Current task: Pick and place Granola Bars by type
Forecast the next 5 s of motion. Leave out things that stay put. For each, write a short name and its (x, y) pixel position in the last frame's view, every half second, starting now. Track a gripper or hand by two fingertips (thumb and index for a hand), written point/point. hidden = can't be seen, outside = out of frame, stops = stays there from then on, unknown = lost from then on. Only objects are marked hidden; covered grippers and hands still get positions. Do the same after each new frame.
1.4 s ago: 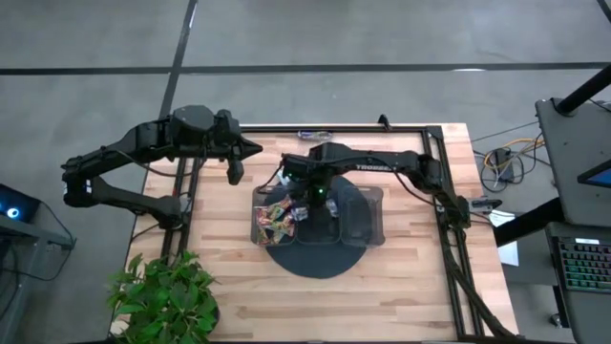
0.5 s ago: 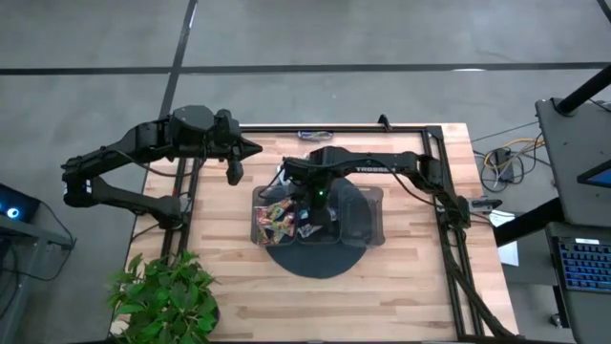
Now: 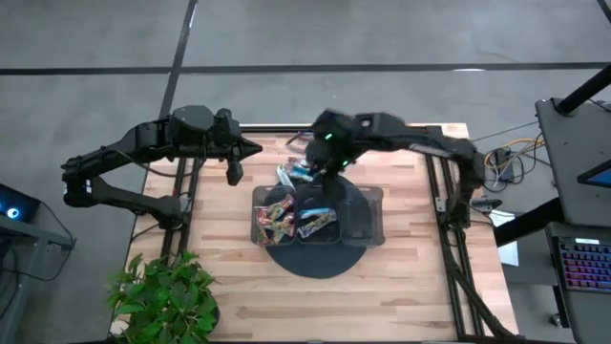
hand on the left: outside outside outside outside outside (284, 336)/(280, 314) (279, 322)/(282, 300) (277, 317)/(281, 296) (276, 319)/(278, 299) stops
robot's left gripper: (262, 149)/(262, 149) (265, 138)/(265, 138) (277, 117)/(277, 117) (296, 113)/(297, 117) (301, 114)/(305, 129) (307, 117)/(310, 132) (309, 123)/(312, 136) (309, 116)/(312, 128) (306, 129)/(308, 141) (305, 135)/(307, 147) (304, 137)/(306, 147)
robot's right gripper: (310, 184)/(309, 176) (338, 138)/(338, 138) (353, 139)/(353, 139) stops

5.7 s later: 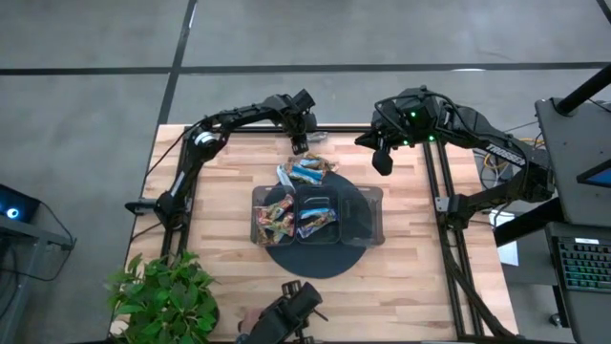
purple granola bar: (310, 137) (314, 129) (327, 161) (321, 195) (318, 210) (317, 213) (315, 221) stops
hand on the left: (273, 321)/(274, 303) (270, 339)/(272, 323) outside outside outside outside outside outside outside outside outside
robot's left gripper: (302, 139)/(303, 141) (305, 132)/(306, 135) (315, 163)/(316, 166) (305, 204)/(305, 207) (307, 210)/(308, 213) (307, 208)/(308, 215) (315, 194)/(315, 194) (308, 152)/(308, 152) (291, 133)/(291, 133) (270, 131)/(270, 131) (269, 132)/(269, 132)
robot's right gripper: (355, 142)/(355, 142) (355, 142)/(355, 142) (355, 141)/(355, 141) (355, 141)/(355, 141) (355, 142)/(355, 142) (355, 142)/(355, 142) (355, 141)/(355, 141) (350, 132)/(350, 132) (348, 123)/(348, 123) (331, 128)/(336, 120) (323, 139)/(329, 126)

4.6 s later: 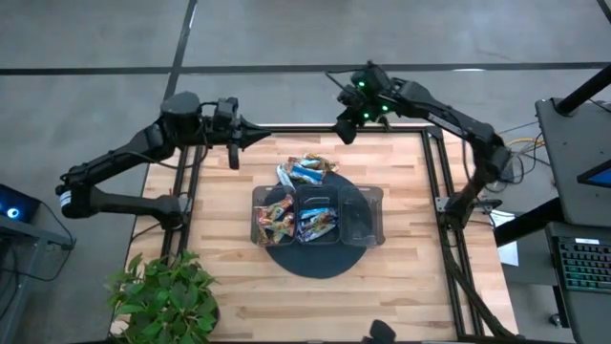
brown granola bar: (322, 162) (322, 162) (322, 162) (322, 162) (322, 162) (322, 162) (323, 162) (327, 160) (336, 161) (342, 175) (349, 190)
robot's right gripper: (330, 130)/(336, 121) (322, 142)/(327, 129) (326, 151)/(331, 140) (328, 161)/(329, 149) (328, 170)/(329, 159) (324, 169)/(326, 159) (327, 168)/(328, 164) (334, 162)/(335, 159) (342, 165)/(342, 163) (342, 177)/(342, 174) (357, 192)/(357, 189)

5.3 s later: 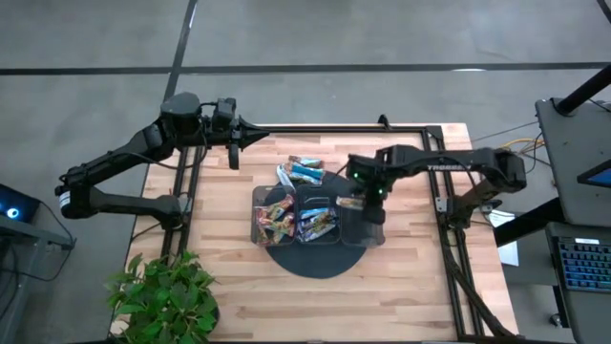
brown granola bar: (354, 204) (359, 217) stops
robot's left gripper: (269, 132)/(269, 132) (269, 132)/(269, 132) (270, 131)/(270, 131) (273, 115)/(275, 119) (287, 106)/(293, 122) (293, 127)/(296, 143) (291, 143)/(290, 157) (295, 146)/(294, 159) (296, 153)/(295, 165) stops
robot's right gripper: (364, 210)/(364, 206) (368, 218)/(369, 210) (345, 199)/(346, 189) (342, 173)/(344, 163) (357, 167)/(359, 158) (362, 174)/(366, 165) stops

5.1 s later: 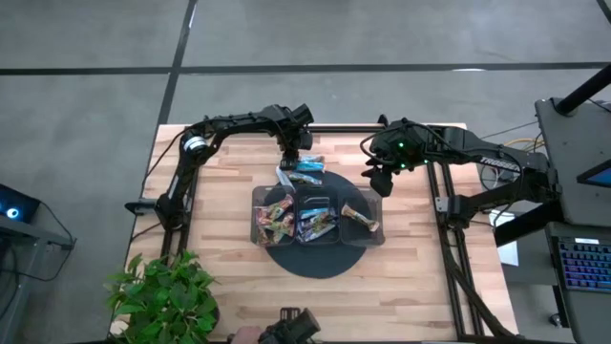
teal and brown granola bar: (307, 159) (318, 157) (329, 155) (343, 161) (365, 189) (370, 199) (363, 208) (360, 214) stops
robot's left gripper: (295, 158)/(295, 160) (293, 158)/(293, 158) (302, 145)/(302, 145) (326, 159)/(326, 160) (350, 190)/(350, 190) (355, 199)/(355, 199) (349, 206)/(349, 208) (352, 200)/(352, 204) (341, 166)/(341, 166) (320, 159)/(320, 159) (318, 149)/(318, 149)
robot's right gripper: (362, 174)/(365, 165) (362, 174)/(365, 166) (361, 173)/(364, 164) (386, 160)/(386, 160) (410, 163)/(410, 163) (410, 162)/(410, 162) (410, 162)/(410, 162) (410, 162)/(410, 162) (409, 162)/(410, 162) (407, 160)/(408, 159) (382, 156)/(382, 156)

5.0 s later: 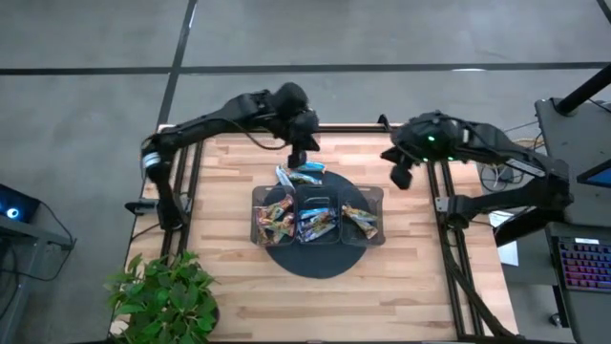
hand on the right: outside outside outside outside outside outside (332, 342)/(339, 333) (338, 342)/(346, 334) (340, 342)/(347, 336) stops
robot's left gripper: (318, 149)/(318, 149) (289, 143)/(289, 143) (279, 138)/(279, 138) stops
robot's right gripper: (382, 156)/(382, 156) (357, 134)/(359, 130) (325, 136)/(328, 124) (313, 148)/(314, 138) (309, 164)/(309, 154) (309, 169)/(308, 159) (309, 166)/(309, 155) (315, 171)/(315, 161) (317, 170)/(317, 160) (320, 167)/(321, 162) (321, 166)/(321, 164)

